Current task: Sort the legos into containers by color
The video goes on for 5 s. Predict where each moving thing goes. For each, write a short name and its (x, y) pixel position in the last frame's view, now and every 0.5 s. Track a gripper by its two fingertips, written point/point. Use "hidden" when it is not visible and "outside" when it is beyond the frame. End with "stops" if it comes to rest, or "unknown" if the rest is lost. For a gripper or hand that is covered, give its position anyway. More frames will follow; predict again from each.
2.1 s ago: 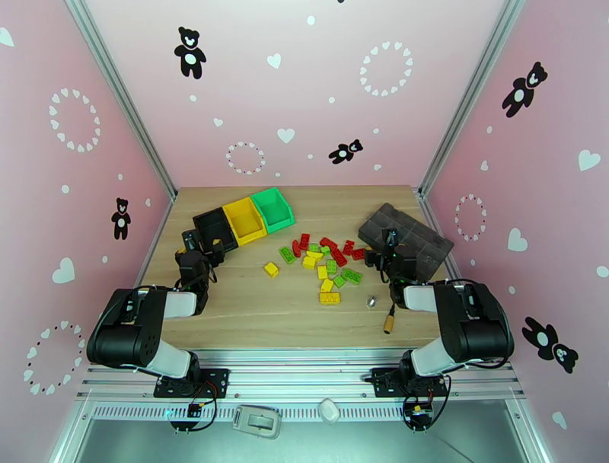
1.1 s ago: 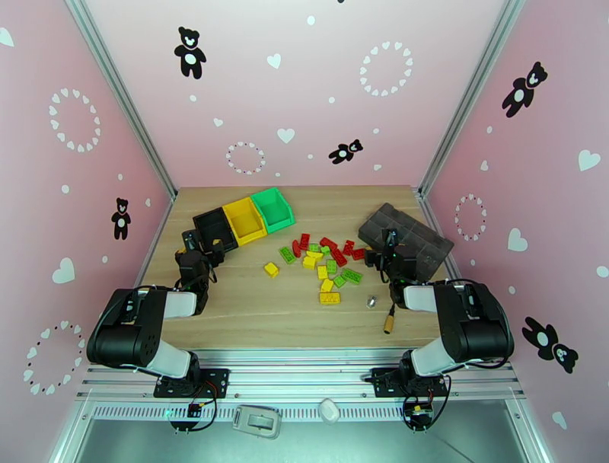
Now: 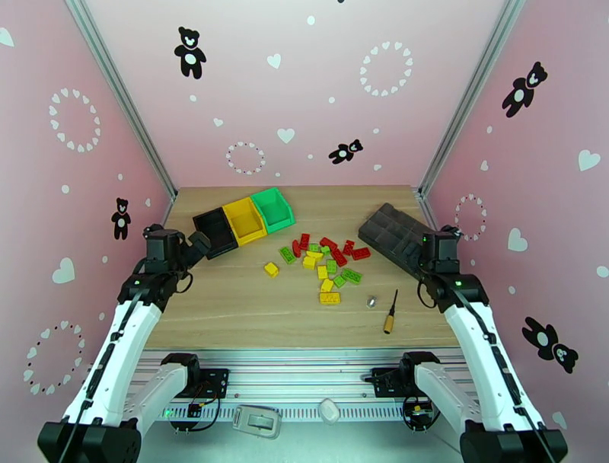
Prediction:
yellow square lego brick: (271, 270) (271, 270) (271, 270) (271, 270) (272, 271) (266, 260) (256, 242) (248, 225) hidden hidden (245, 218)
left gripper: (185, 257)/(202, 245) (219, 272)/(235, 258) (261, 276)/(281, 265) (263, 274)/(279, 266) (266, 272)/(278, 267) (261, 261)/(271, 256) (249, 242)/(261, 237) (236, 224)/(251, 217) (238, 232)/(256, 223) (260, 248)/(279, 242) (289, 258)/(307, 256)
right gripper: (410, 257)/(428, 267) (360, 266)/(380, 273) (317, 270)/(339, 272) (324, 268)/(346, 270) (328, 266)/(349, 268) (316, 261)/(337, 264) (302, 254)/(323, 258) (299, 247)/(319, 252) (308, 256)/(328, 260) (322, 272)/(343, 275) (336, 283)/(357, 288)

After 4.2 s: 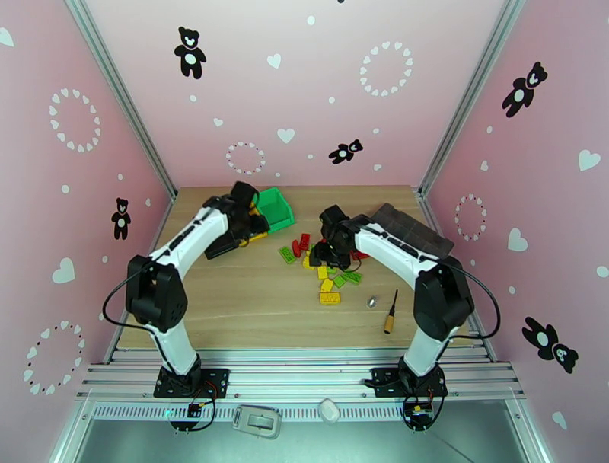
yellow square lego brick: (309, 262) (309, 262) (309, 262) (309, 262) (304, 260) (284, 254) (260, 234) (245, 220) hidden hidden (246, 222)
left gripper: (243, 242)/(262, 233) (272, 252)/(290, 247) (301, 262)/(319, 261) (303, 263)/(316, 262) (298, 260)/(311, 260) (277, 254)/(290, 252) (253, 236)/(266, 231) (234, 220)/(249, 212) (235, 227)/(253, 219) (258, 253)/(277, 247) (290, 279)/(312, 277)
right gripper: (314, 265)/(334, 268) (328, 276)/(348, 281) (342, 288)/(363, 293) (341, 287)/(362, 292) (331, 277)/(351, 284) (308, 256)/(326, 264) (290, 243)/(307, 251) (277, 234)/(294, 243) (293, 248)/(311, 255) (311, 267)/(331, 272) (334, 287)/(355, 292)

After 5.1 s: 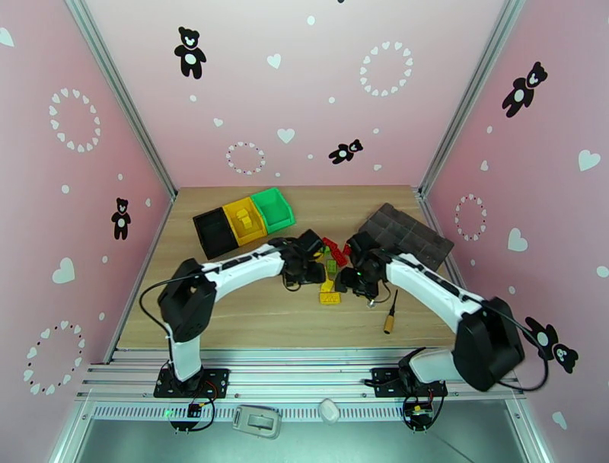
long yellow lego brick: (330, 298) (330, 298) (331, 299) (331, 300) (326, 300) (290, 267) (265, 243) hidden hidden (244, 231) (244, 231)
left gripper: (297, 284)/(319, 283) (310, 290)/(333, 292) (320, 296)/(343, 300) (321, 297)/(341, 301) (315, 298)/(336, 300) (280, 267)/(300, 266) (254, 247)/(275, 242) (255, 253)/(276, 248) (255, 260)/(278, 253) (266, 280)/(289, 271) (272, 281)/(294, 272)
right gripper: (339, 291)/(360, 296) (351, 301)/(372, 308) (361, 309)/(383, 318) (360, 311)/(382, 319) (354, 306)/(376, 314) (319, 280)/(340, 287) (297, 262)/(317, 268) (304, 265)/(324, 270) (311, 268)/(331, 272) (317, 281)/(337, 285) (317, 285)/(336, 288)

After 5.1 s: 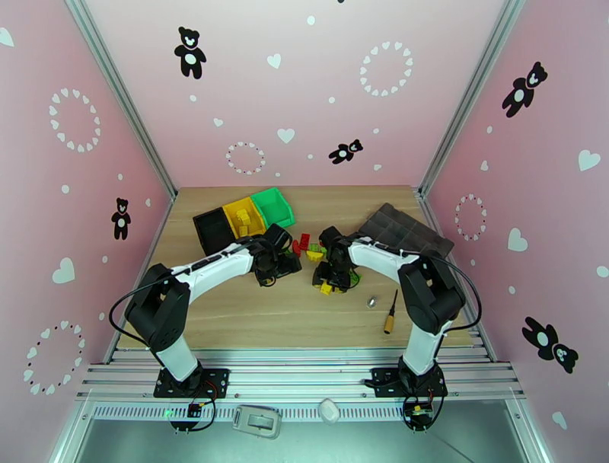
small yellow lego brick: (326, 287) (325, 287) (306, 273) (276, 247) (246, 222) (250, 226) hidden hidden hidden hidden hidden
left gripper: (272, 280)/(295, 271) (263, 279)/(285, 269) (250, 276)/(270, 263) (233, 272)/(252, 255) (217, 267)/(233, 248) (224, 269)/(241, 250) (244, 272)/(262, 255) (261, 274)/(281, 259) (263, 274)/(283, 258) (260, 276)/(279, 260) (253, 274)/(271, 256)
right gripper: (317, 285)/(336, 289) (318, 286)/(332, 288) (303, 269)/(315, 273) (275, 241)/(287, 248) (248, 213)/(260, 224) (259, 217)/(274, 226) (285, 242)/(303, 249) (309, 270)/(329, 273) (313, 275)/(332, 276) (315, 274)/(330, 274) (314, 273)/(326, 273)

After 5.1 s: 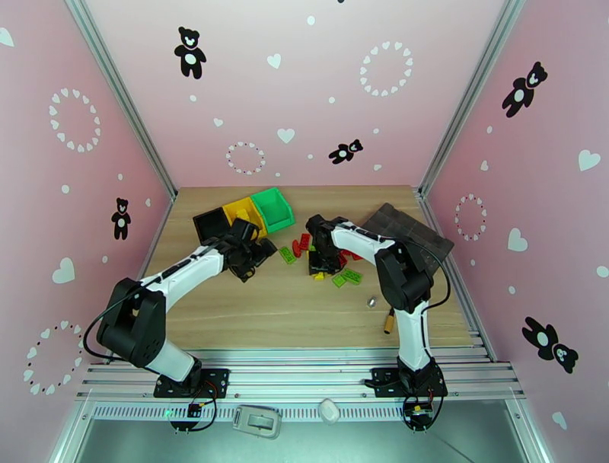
small yellow lego brick: (319, 273) (282, 249) (257, 233) (246, 227) (246, 227) hidden hidden hidden hidden hidden hidden
curved yellow lego brick: hidden (315, 256) (315, 256) (315, 256) (315, 256) (315, 256) (315, 256) (316, 256) (316, 257) (314, 258) (300, 252)
left gripper: (251, 273)/(269, 255) (238, 258)/(253, 237) (224, 255)/(235, 232) (222, 257)/(232, 234) (242, 268)/(258, 246) (254, 272)/(272, 253) (256, 272)/(274, 254) (255, 272)/(273, 254) (253, 271)/(271, 253) (252, 271)/(270, 253) (244, 264)/(260, 245)
right gripper: (313, 272)/(325, 272) (279, 245)/(289, 251) (257, 222)/(268, 232) (258, 219)/(271, 230) (286, 235)/(304, 242) (301, 251)/(320, 255) (305, 258)/(324, 260) (307, 257)/(325, 257) (307, 256)/(323, 255) (307, 255)/(319, 254) (295, 248)/(306, 249)

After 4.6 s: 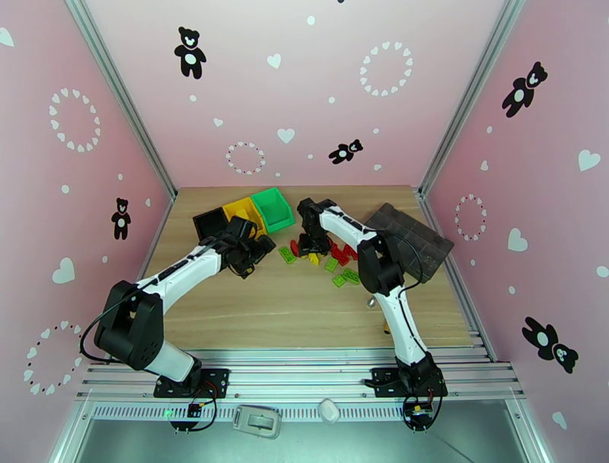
curved yellow lego brick: (313, 258) (297, 250) (280, 242) (265, 234) (254, 227) (242, 219) hidden (242, 219) stops
left gripper: (251, 271)/(269, 252) (243, 263)/(258, 243) (234, 255)/(246, 234) (229, 252)/(239, 230) (228, 256)/(241, 235) (226, 260)/(242, 239) (248, 256)/(267, 242) (277, 264)/(299, 255) (279, 261)/(297, 254) (278, 260)/(291, 255) (273, 261)/(284, 256)
right gripper: (307, 255)/(319, 254) (292, 247)/(303, 248) (277, 238)/(287, 241) (270, 229)/(279, 234) (273, 220)/(286, 227) (276, 211)/(292, 220) (316, 251)/(335, 255) (324, 256)/(344, 259) (323, 256)/(344, 259) (322, 256)/(343, 259) (314, 256)/(335, 260)

